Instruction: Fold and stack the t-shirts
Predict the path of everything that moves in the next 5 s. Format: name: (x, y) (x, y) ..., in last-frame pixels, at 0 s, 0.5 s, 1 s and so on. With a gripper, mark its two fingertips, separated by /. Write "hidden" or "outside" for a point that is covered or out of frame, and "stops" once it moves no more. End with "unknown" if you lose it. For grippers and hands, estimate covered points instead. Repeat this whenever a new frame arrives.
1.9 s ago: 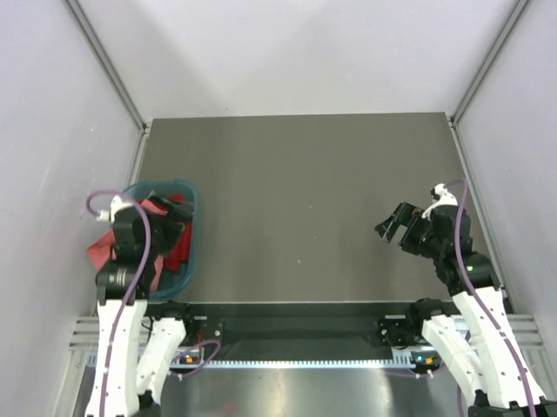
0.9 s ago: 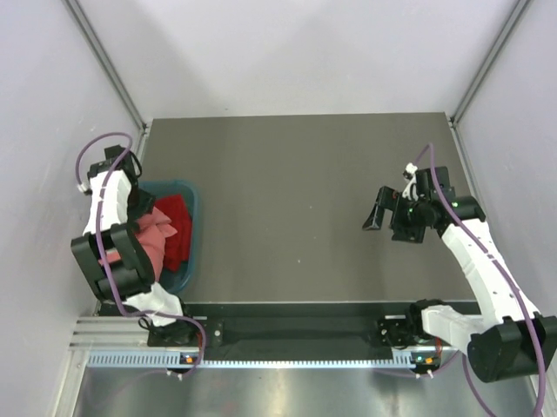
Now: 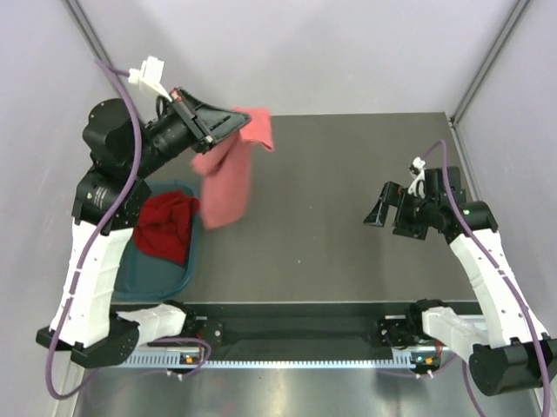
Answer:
salmon pink t-shirt: (230, 165) (337, 211) (331, 227) (327, 236) (327, 236) (324, 237) (324, 239) (324, 239) (326, 237) (331, 233) (340, 198)
robot's left gripper: (247, 114)/(247, 114) (257, 189)/(265, 180) (240, 220)/(257, 212) (250, 250)/(268, 247) (252, 256)/(269, 253) (250, 262)/(266, 259) (259, 261)/(276, 258) (266, 242)/(266, 242) (258, 239)/(258, 239) (254, 211)/(254, 211) (229, 179)/(229, 179)
robot's right gripper: (366, 221)/(394, 230) (371, 224)/(400, 233) (369, 228)/(399, 238) (382, 231)/(403, 237) (387, 234)/(395, 237) (370, 252)/(370, 252) (361, 249)/(380, 255) (375, 228)/(395, 235) (369, 215)/(382, 221) (391, 171)/(391, 172) (454, 117)/(454, 118)

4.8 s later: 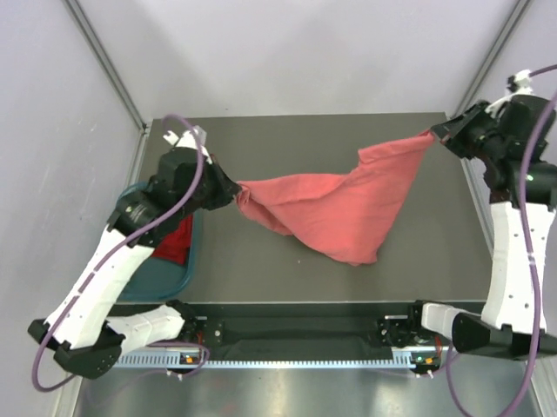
salmon pink t-shirt: (343, 201) (337, 193) (358, 177) (338, 119) (365, 134) (352, 214) (341, 212) (332, 185) (328, 173) (326, 181) (326, 181)
robot's left gripper: (239, 188)/(239, 188) (211, 166)/(211, 166) (210, 125)/(210, 125) (193, 75)/(193, 75) (143, 89)/(143, 89) (171, 101)/(171, 101) (241, 130)/(241, 130) (245, 123)/(245, 123) (230, 119)/(240, 110) (224, 143)/(237, 135) (222, 208)/(229, 206)
robot's right gripper: (435, 128)/(436, 128) (486, 97)/(487, 98) (495, 27)/(495, 28) (485, 6)/(485, 6) outside outside (440, 89)/(440, 89) (413, 82)/(414, 82) (398, 59)/(408, 69) (414, 133)/(426, 144) (380, 238)/(392, 246)

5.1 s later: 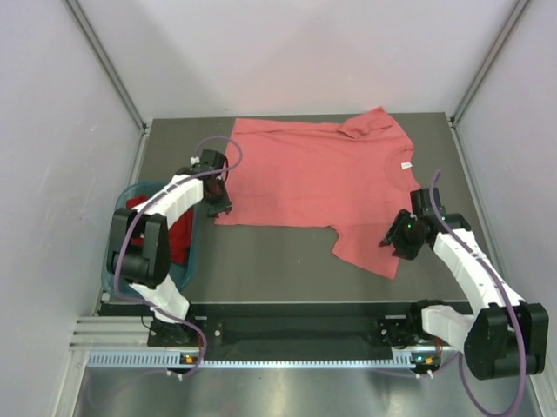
salmon pink t-shirt: (326, 181) (326, 181) (326, 181) (326, 181) (326, 181) (326, 181) (326, 181) (334, 161) (347, 142) (352, 163) (352, 180)
robot's left gripper: (219, 216)/(226, 213) (213, 223)/(223, 219) (216, 222)/(220, 220) (217, 221)/(218, 221) (217, 221)/(218, 221) (218, 221)/(218, 221) (218, 221)/(218, 221) (217, 198)/(217, 198) (207, 124)/(207, 124) (164, 66)/(165, 66) (136, 39)/(137, 39)
robot's right gripper: (382, 245)/(394, 253) (392, 246)/(405, 256) (392, 246)/(403, 256) (392, 261)/(401, 269) (391, 270)/(399, 277) (392, 272)/(395, 275) (392, 268)/(392, 269) (429, 183)/(430, 184) (509, 94)/(509, 94) outside outside

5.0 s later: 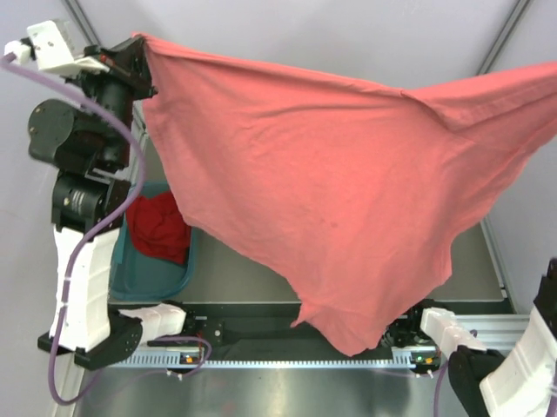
salmon pink t-shirt: (351, 178) (354, 146) (366, 160) (344, 210) (342, 207) (340, 203) (338, 199) (338, 198) (338, 200) (338, 206) (335, 214)
robot's left gripper: (138, 36)/(138, 36) (157, 41)/(157, 41) (116, 54)/(117, 54) (117, 33)/(117, 33) (245, 112)/(245, 112) (258, 133)/(258, 133) (248, 113)/(249, 113) (251, 120)/(251, 120) (249, 123)/(250, 123) (250, 133)/(250, 133) (248, 137)/(248, 137)
robot's right gripper: outside outside outside outside (483, 135)/(484, 135) (463, 133)/(463, 133) (451, 110)/(451, 110) (449, 102)/(449, 103) (447, 115)/(448, 115) (447, 128)/(447, 128) (445, 151)/(446, 151)

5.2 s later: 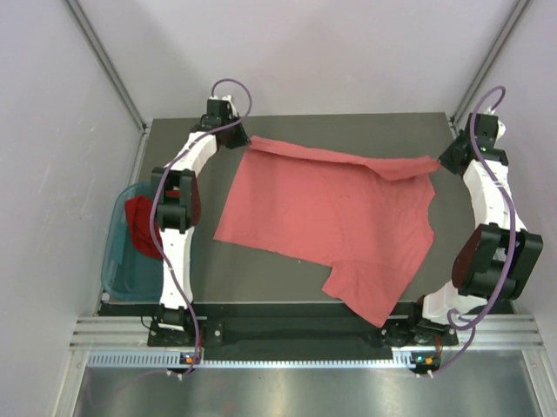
robot's left gripper: (249, 143)/(249, 143) (242, 148)/(242, 148) (243, 158)/(244, 158) (242, 164)/(242, 164) (233, 165)/(241, 162) (244, 146)/(249, 142) (255, 148)/(259, 145) (255, 154)/(259, 151) (253, 156)/(259, 151) (244, 165)/(252, 161) (258, 200)/(266, 197)
robot's right gripper: (445, 163)/(446, 164) (438, 187)/(438, 187) (432, 196)/(432, 197) (429, 204)/(430, 204) (422, 216)/(428, 221) (428, 178)/(436, 185) (424, 174)/(429, 178) (430, 169)/(430, 169) (431, 162)/(441, 170) (440, 172)/(453, 181) (383, 206)/(397, 211)

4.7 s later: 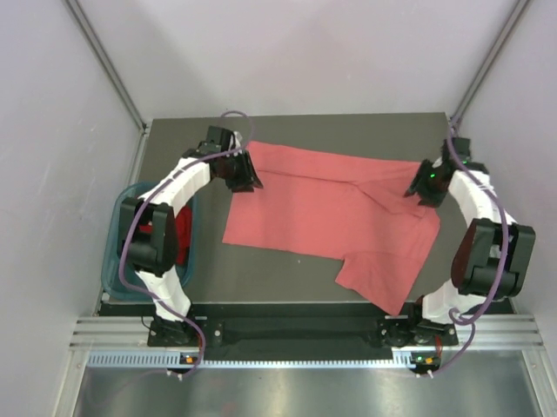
robot's left gripper: (254, 190)/(261, 186) (258, 201)/(266, 198) stops
robot's right gripper: (407, 195)/(419, 202) (379, 208)/(393, 212) (388, 197)/(391, 198) (386, 173)/(393, 175) (387, 177)/(397, 180) (378, 188)/(385, 191) (376, 186)/(381, 189) (377, 186)/(378, 187) (375, 192)/(375, 192) (371, 212)/(372, 213) (392, 200)/(399, 206)

